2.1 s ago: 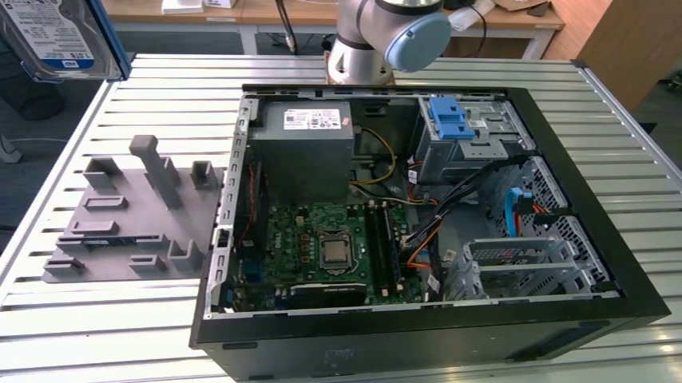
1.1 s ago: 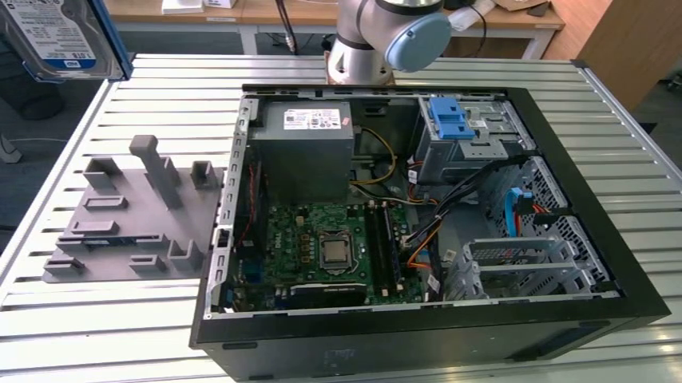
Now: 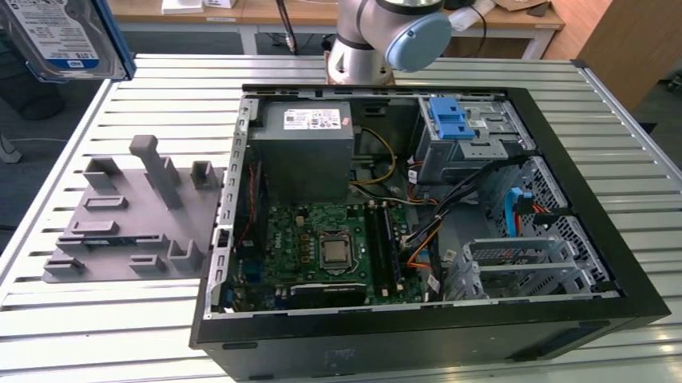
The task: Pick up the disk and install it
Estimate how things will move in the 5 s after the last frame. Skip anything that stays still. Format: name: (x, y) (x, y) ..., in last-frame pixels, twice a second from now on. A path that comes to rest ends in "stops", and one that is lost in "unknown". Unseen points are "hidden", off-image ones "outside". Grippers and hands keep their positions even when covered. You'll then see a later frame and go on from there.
hard disk in blue caddy: (58, 24) (60, 24) (62, 24) (63, 24) (64, 24) (66, 24) (70, 24) (72, 24) (72, 24) (74, 24) (78, 24)

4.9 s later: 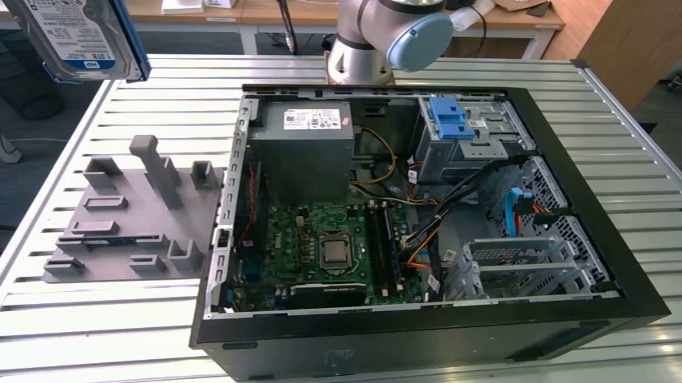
hard disk in blue caddy: (76, 24) (83, 24) (85, 24) (89, 24) (93, 24) (97, 24) (100, 24) (104, 24) (106, 24) stops

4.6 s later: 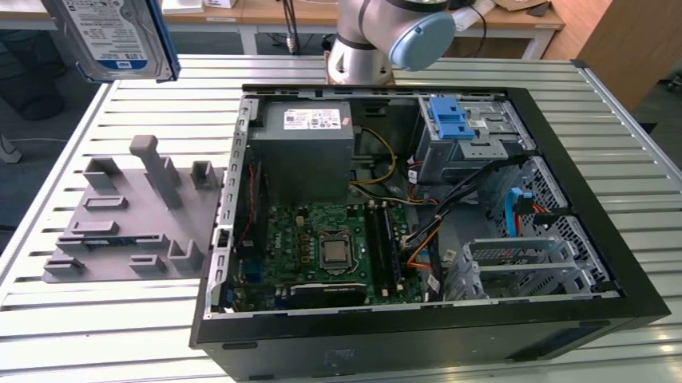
hard disk in blue caddy: (109, 24) (110, 24) (111, 24) (113, 24) (115, 24) (117, 24) (121, 24) (125, 24) (128, 24) (131, 24) (135, 24)

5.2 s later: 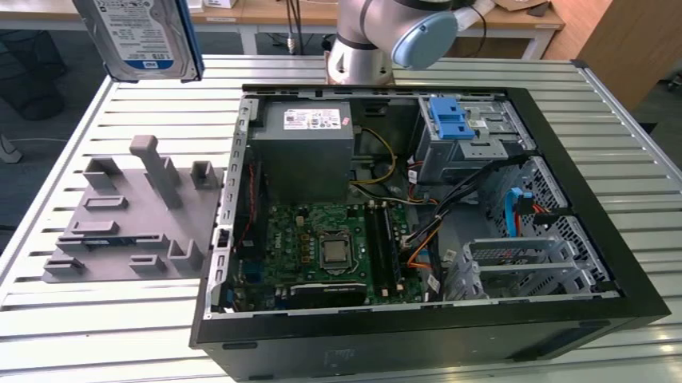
hard disk in blue caddy: (136, 24) (140, 24) (143, 24) (147, 24) (151, 24) (156, 24) (161, 24) (162, 24) (163, 24) (165, 24) (169, 24)

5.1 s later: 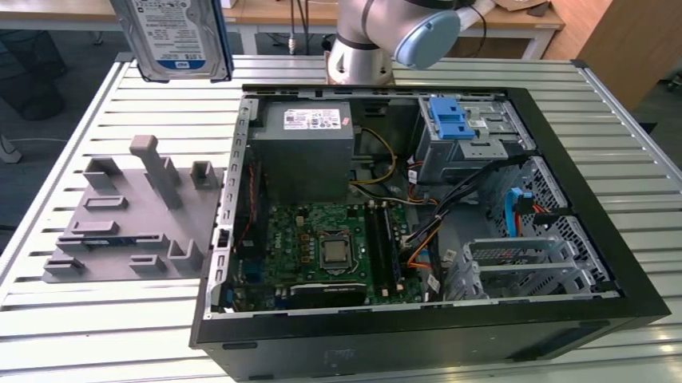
hard disk in blue caddy: (169, 24) (171, 24) (173, 24) (175, 24) (177, 24) (178, 25) (179, 27) (179, 30) (187, 31) stops

